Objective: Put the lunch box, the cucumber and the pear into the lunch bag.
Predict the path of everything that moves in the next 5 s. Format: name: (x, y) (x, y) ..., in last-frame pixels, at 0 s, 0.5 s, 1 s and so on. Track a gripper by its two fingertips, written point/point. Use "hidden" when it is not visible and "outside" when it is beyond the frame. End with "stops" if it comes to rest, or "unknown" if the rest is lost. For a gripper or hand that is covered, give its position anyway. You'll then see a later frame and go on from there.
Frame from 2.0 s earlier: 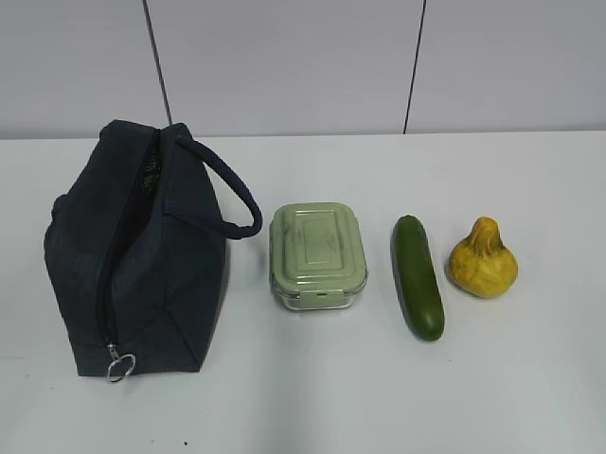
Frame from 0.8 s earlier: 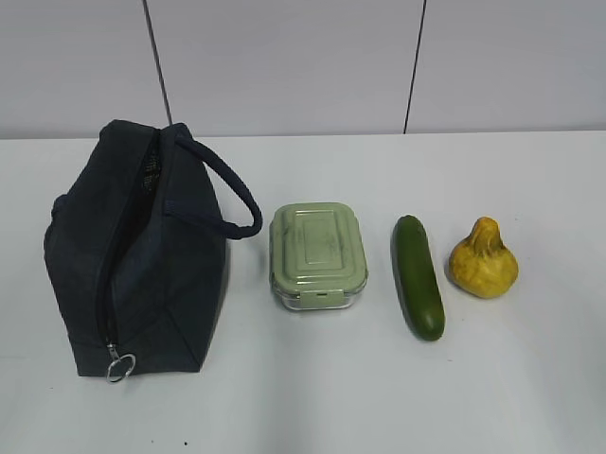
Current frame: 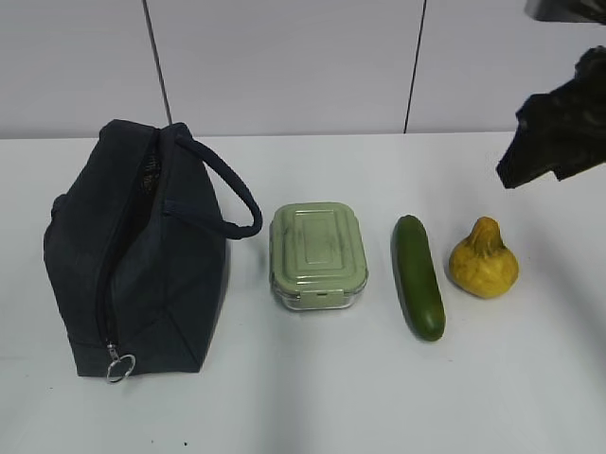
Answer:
yellow pear: (483, 261) (483, 261) (483, 261) (483, 261) (483, 261) (482, 263) (474, 233) (471, 214) (472, 205) (449, 183) (421, 160)
robot's right gripper: (501, 180)/(546, 173) (472, 199)/(515, 196) (464, 238)/(505, 235) (470, 236)/(509, 232) (470, 235)/(504, 233) (472, 247)/(497, 245) (468, 217)/(488, 215) (466, 202)/(486, 201) (469, 190)/(489, 189) (453, 175)/(474, 176) (425, 136)/(444, 139)

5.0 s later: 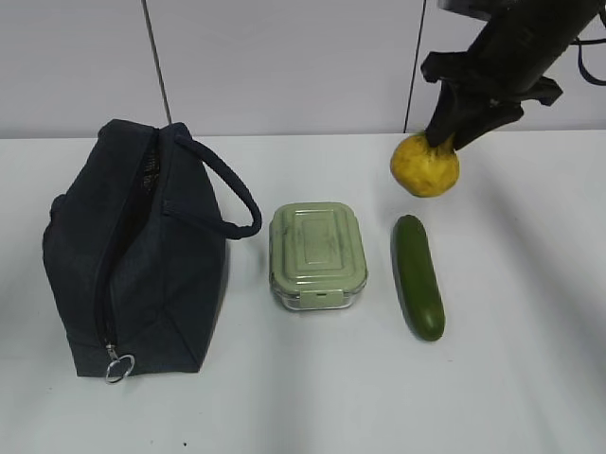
yellow pear: (426, 163) (358, 133) (289, 129) (246, 155) (208, 186) (170, 218) hidden hidden hidden hidden hidden
robot's left gripper: outside (40, 234)/(66, 225) (60, 236)/(78, 232) (73, 230)/(73, 230) (80, 227)/(81, 227) stops
robot's right gripper: (429, 141)/(448, 143) (365, 110)/(382, 117) (302, 108)/(319, 116) (229, 57)/(244, 69) (160, 85)/(179, 92) (183, 173)/(203, 177) (153, 121)/(186, 125) (314, 106)/(339, 96) (390, 100)/(417, 84) (462, 213)/(493, 197) (411, 230)/(440, 220)

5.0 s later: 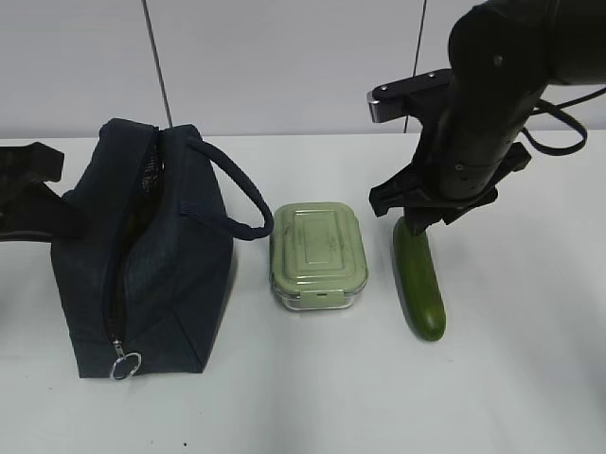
green cucumber: (419, 277) (419, 277) (425, 276) (431, 276) (402, 226) (335, 125) (246, 60) (142, 128) (169, 181) (170, 206) hidden
robot's right gripper: (411, 230)/(440, 220) (388, 247)/(432, 230) (404, 272)/(450, 263) (408, 268)/(439, 262) (408, 233)/(438, 226) (378, 68)/(411, 64) (199, 13)/(234, 26) (92, 103)/(126, 119) (150, 170)/(181, 174) (140, 181)/(188, 189) (168, 113)/(213, 119)

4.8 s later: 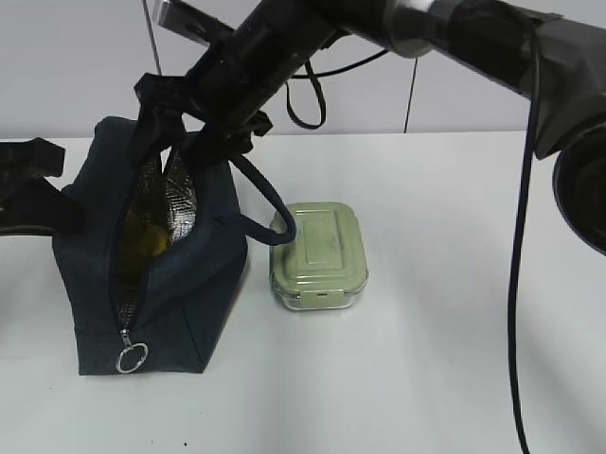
robot's right gripper: (139, 155)/(187, 162) (219, 99)/(262, 103) (299, 49)/(339, 54) (360, 106)/(401, 105) (410, 166)/(452, 167) (391, 207)/(419, 226) (368, 207)/(391, 228) (365, 207)/(387, 227) (360, 225)/(383, 245) (342, 232)/(368, 249) (336, 226)/(359, 244)

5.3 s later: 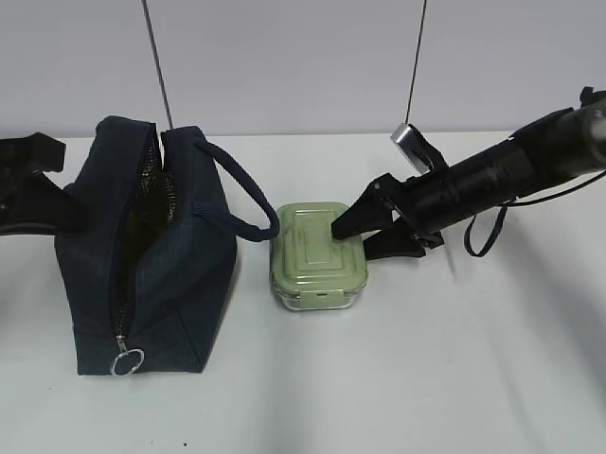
lunch box with green lid: (318, 255) (316, 256) (314, 256) (314, 253) (313, 244) (310, 211) (304, 152) (284, 45) (197, 29) (151, 75) (151, 115)
robot's right gripper: (336, 232)/(359, 251) (330, 242)/(353, 261) (329, 245)/(346, 259) (329, 245)/(345, 258) (330, 233)/(344, 244) (327, 200)/(342, 212) (321, 135)/(336, 147) (310, 23)/(324, 41) outside/(252, 18) (167, 71)/(192, 88) (175, 95)/(200, 113)

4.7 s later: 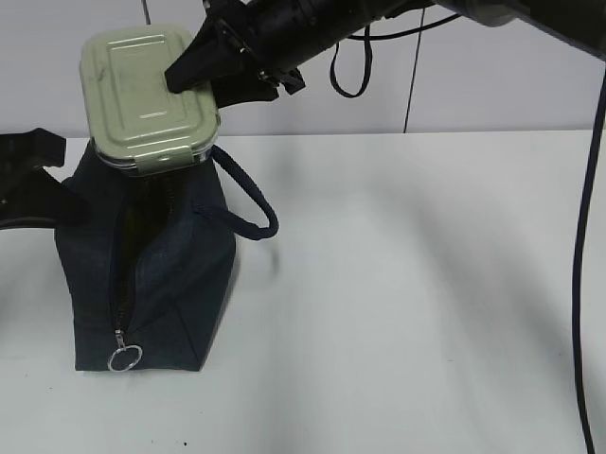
lunch box with green lid: (150, 100) (152, 127) (156, 162) (161, 196) (162, 226) (161, 242) hidden (159, 246) (159, 246) (216, 231) (274, 221)
dark blue lunch bag: (146, 249) (147, 249) (149, 247) (151, 245) (150, 244) (147, 245) (147, 245) (147, 245) (148, 245) (210, 229) (272, 218)
robot's left gripper: (82, 214)/(82, 214) (82, 213)/(82, 213) (82, 211)/(83, 211) (82, 211)/(82, 211) (81, 210)/(82, 210) (82, 212)/(82, 212) (82, 213)/(82, 213) (82, 212)/(82, 212) (82, 212)/(82, 212) (130, 189)/(130, 189) (220, 187)/(220, 187)
robot's right gripper: (174, 77)/(199, 95) (174, 103)/(199, 121) (225, 155)/(252, 162) (186, 193)/(217, 194) (143, 177)/(189, 184) (160, 152)/(208, 158) (187, 139)/(230, 140) (188, 166)/(229, 166) (190, 192)/(200, 192) (248, 146)/(249, 146) (345, 155)/(346, 154)

